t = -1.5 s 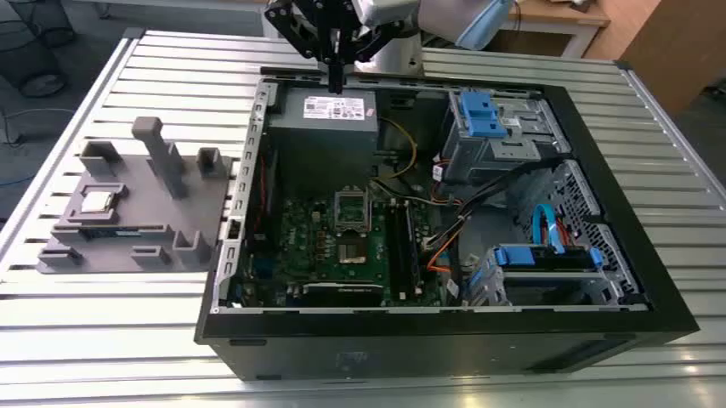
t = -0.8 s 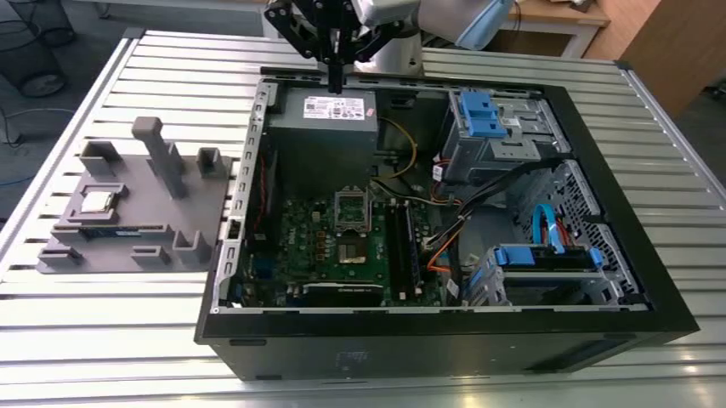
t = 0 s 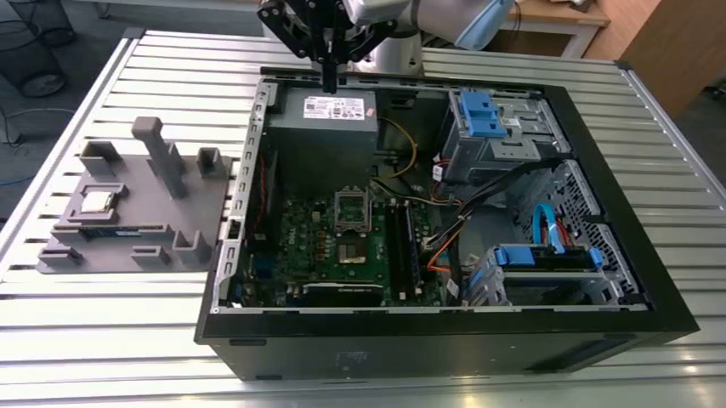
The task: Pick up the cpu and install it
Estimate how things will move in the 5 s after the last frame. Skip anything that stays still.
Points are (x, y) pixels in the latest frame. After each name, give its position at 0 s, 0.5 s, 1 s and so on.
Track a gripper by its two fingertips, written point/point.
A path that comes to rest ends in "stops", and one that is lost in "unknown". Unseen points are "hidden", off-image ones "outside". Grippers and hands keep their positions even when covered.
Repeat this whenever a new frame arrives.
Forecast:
gripper: (330, 101)/(329, 101) (328, 101)/(328, 101) (327, 101)/(327, 101) (324, 101)/(323, 101) (322, 101)/(322, 101) (322, 101)/(321, 101) (319, 101)/(319, 101) (317, 101)/(317, 101) stops

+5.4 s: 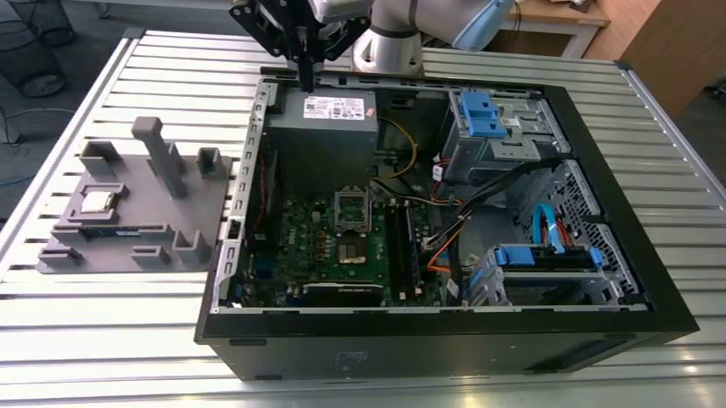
gripper: (309, 101)/(308, 101) (305, 101)/(305, 101) (302, 101)/(301, 101) (298, 101)/(298, 101) (295, 101)/(295, 101) (293, 101)/(292, 101) (291, 101)/(291, 101) (290, 101)/(290, 101) (287, 101)/(286, 101) (283, 101)/(283, 101) (280, 101)/(280, 101)

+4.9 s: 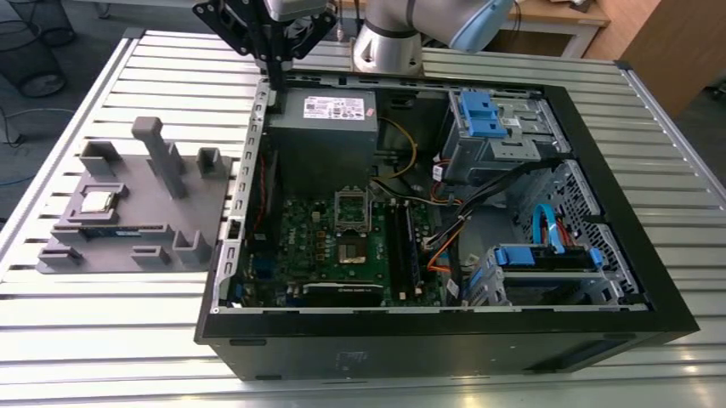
gripper: (281, 101)/(280, 101) (278, 101)/(277, 101) (274, 101)/(274, 101) (271, 101)/(270, 101) (268, 101)/(267, 101) (264, 101)/(264, 101) (261, 101)/(260, 101) (258, 101)/(257, 101) (255, 101)/(254, 101) (252, 101)/(251, 101) (249, 101)/(249, 101)

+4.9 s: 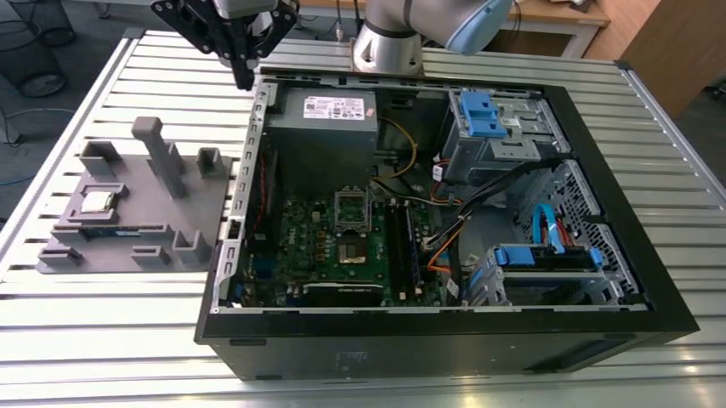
gripper: (250, 101)/(249, 101) (247, 101)/(246, 101) (244, 101)/(244, 101) (242, 101)/(241, 101) (239, 101)/(238, 101) (236, 101)/(236, 101) (234, 101)/(233, 101) (231, 101)/(231, 101) (229, 101)/(228, 101) stops

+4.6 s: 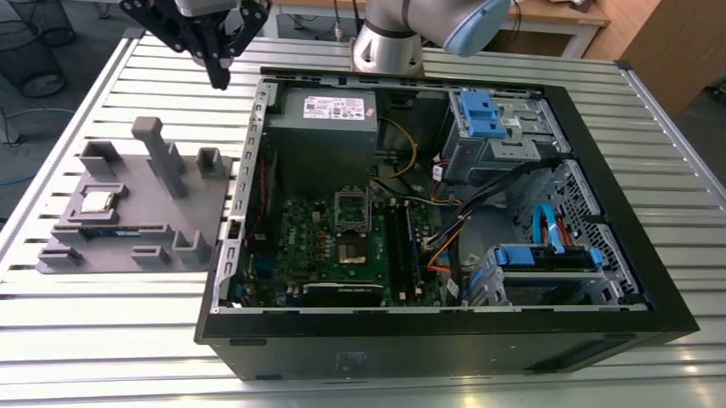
gripper: (226, 101)/(226, 101) (224, 101)/(224, 101) (222, 101)/(221, 101) (220, 101)/(219, 101) (217, 101)/(216, 101) (214, 101)/(214, 101) (211, 101)/(211, 101) (208, 101)/(208, 101) (205, 101)/(205, 101) (202, 101)/(201, 101) (199, 101)/(198, 101)

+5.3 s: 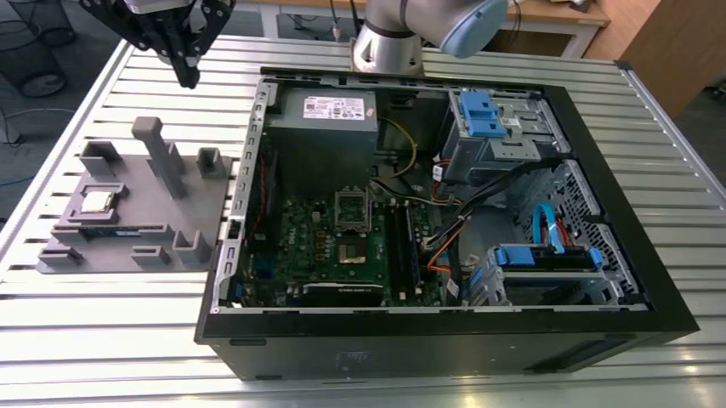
gripper: (197, 101)/(196, 101) (194, 101)/(193, 101) (190, 101)/(189, 101) (185, 101)/(185, 101) (181, 101)/(180, 101) (176, 101)/(176, 101) (172, 101)/(171, 101) (167, 101)/(166, 101) (162, 101)/(161, 101) (157, 101)/(156, 101) (152, 101)/(151, 101)

